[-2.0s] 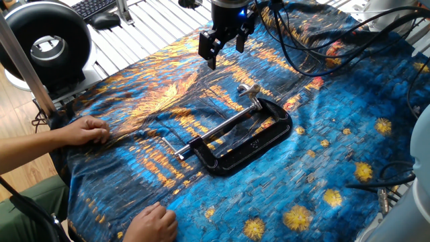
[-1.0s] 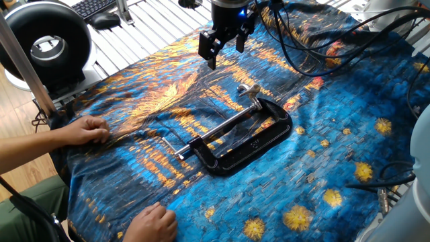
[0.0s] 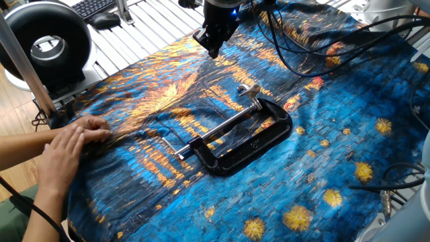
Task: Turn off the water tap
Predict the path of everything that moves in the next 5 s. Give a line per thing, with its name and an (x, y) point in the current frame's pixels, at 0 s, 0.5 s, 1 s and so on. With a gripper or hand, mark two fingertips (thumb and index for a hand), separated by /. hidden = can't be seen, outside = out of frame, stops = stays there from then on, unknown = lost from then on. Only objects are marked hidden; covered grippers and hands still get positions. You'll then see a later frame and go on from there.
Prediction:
hand on the right: (47, 145)/(67, 128) (59, 138)/(79, 129) (67, 138)/(85, 126) (72, 149)/(80, 130) (74, 151)/(82, 133) (76, 152)/(85, 135) (80, 148)/(87, 135) (81, 147)/(88, 136) (82, 146)/(89, 136) (82, 146)/(89, 136) (165, 142)/(192, 140)
gripper: (212, 56)/(212, 56) (209, 56)/(209, 56) (207, 57)/(207, 57) (209, 60)/(210, 60) (209, 59)/(209, 59) (218, 64)/(218, 64) (217, 72)/(217, 72) (221, 83)/(222, 83) (225, 88)/(225, 88) stops

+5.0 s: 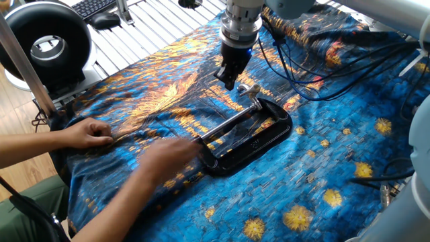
black C-clamp: (235, 138) (235, 138) (234, 138) (232, 137) (228, 138) (224, 139) stops
silver water tap: (250, 93) (250, 93) (249, 93) (247, 92) (242, 92) (236, 91) stops
hand on the right: (165, 142)/(192, 140) (181, 139)/(206, 138) (183, 139)/(207, 138) (181, 139)/(204, 138) (178, 141)/(201, 140) (175, 143)/(198, 142) (178, 142)/(198, 139) (179, 143)/(193, 139) (180, 140)/(188, 138) (178, 140)/(185, 138) (177, 140)/(185, 139)
gripper: (228, 88)/(228, 88) (229, 88)/(229, 88) (229, 88)/(229, 87) (235, 88)/(235, 88) (241, 93)/(241, 93) (240, 97)/(240, 97) (239, 97)/(239, 96) (237, 97)/(237, 96) (234, 97)/(234, 97) (230, 95)/(230, 95) (228, 89)/(228, 89)

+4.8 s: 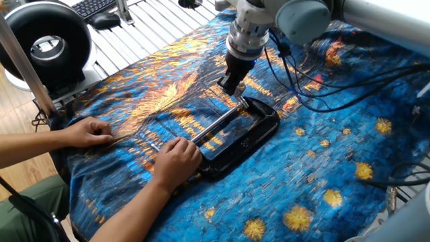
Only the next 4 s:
hand on the right: (177, 140)/(184, 138) (178, 140)/(186, 139) (179, 140)/(186, 139) (179, 140)/(187, 140) (179, 140)/(187, 140) (169, 141)/(181, 138) (150, 164)/(167, 158) (152, 197)/(171, 193) (159, 208)/(179, 208)
gripper: (229, 93)/(229, 93) (228, 86)/(228, 86) (229, 80)/(229, 79) (232, 77)/(232, 76) (234, 77)/(234, 76) (236, 79)/(237, 79) (247, 77)/(247, 77) (255, 73)/(255, 73) (258, 75)/(258, 75)

